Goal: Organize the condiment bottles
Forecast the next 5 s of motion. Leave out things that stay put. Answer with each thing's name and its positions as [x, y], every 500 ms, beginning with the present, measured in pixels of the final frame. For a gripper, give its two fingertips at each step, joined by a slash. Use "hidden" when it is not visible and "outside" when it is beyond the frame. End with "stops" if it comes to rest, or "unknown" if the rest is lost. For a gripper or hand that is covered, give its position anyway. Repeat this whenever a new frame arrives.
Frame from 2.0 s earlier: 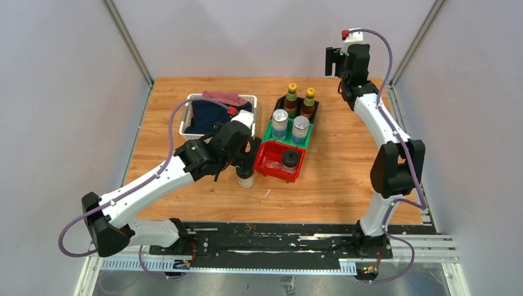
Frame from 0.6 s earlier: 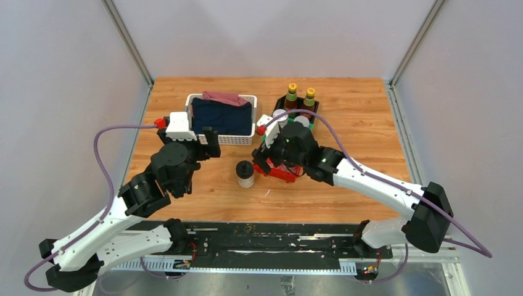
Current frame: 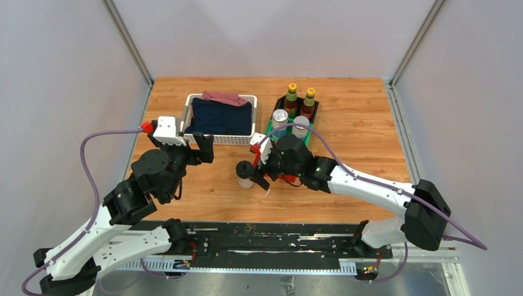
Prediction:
black-lidded spice jar: [245, 174] [245, 174] [245, 174] [245, 174] [245, 174] [246, 174] [246, 174] [245, 174] [243, 169] [245, 162] [254, 155]
robot's left gripper: [185, 133]/[213, 134] [184, 132]/[213, 135] [175, 131]/[204, 132] [166, 128]/[197, 129] [164, 128]/[195, 128] [162, 128]/[193, 128] [162, 128]/[193, 128] [161, 127]/[192, 126] [159, 126]/[190, 125] stops
robot's right gripper: [250, 179]/[259, 158] [241, 170]/[250, 149] [243, 172]/[252, 152] [240, 176]/[249, 156] [239, 177]/[247, 158] [240, 177]/[248, 160] [241, 176]/[247, 163] [240, 174]/[246, 161] [239, 170]/[245, 157] [239, 163]/[245, 149] [246, 149]/[254, 136]

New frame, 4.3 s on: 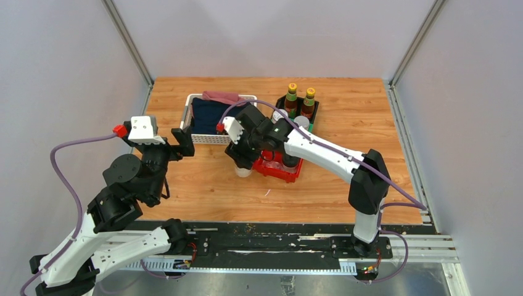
black-lidded spice jar: [243, 164] [251, 157] [259, 150] [267, 144] [269, 147] [270, 151] [271, 154] stops
robot's right gripper: [239, 166]/[245, 152] [242, 156]/[249, 142] [254, 140]/[263, 127] [262, 145]/[271, 132] [266, 148]/[275, 136] [267, 154]/[276, 141] [265, 156]/[274, 144] [267, 160]/[275, 148] [266, 159]/[275, 147] [266, 160]/[275, 147] [263, 158]/[274, 141]

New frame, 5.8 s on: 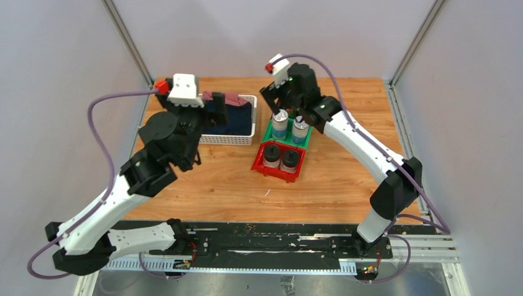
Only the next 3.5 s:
robot's left gripper: [190, 90]/[224, 92] [226, 48]/[254, 59] [203, 75]/[226, 79] [208, 82]/[229, 86] [203, 84]/[224, 88] stops
robot's right gripper: [271, 100]/[292, 84] [343, 63]/[370, 58] [358, 76]/[383, 73] [353, 81]/[376, 80] [345, 90]/[367, 88] [343, 91]/[365, 88] [340, 97]/[360, 95] [340, 97]/[361, 95]

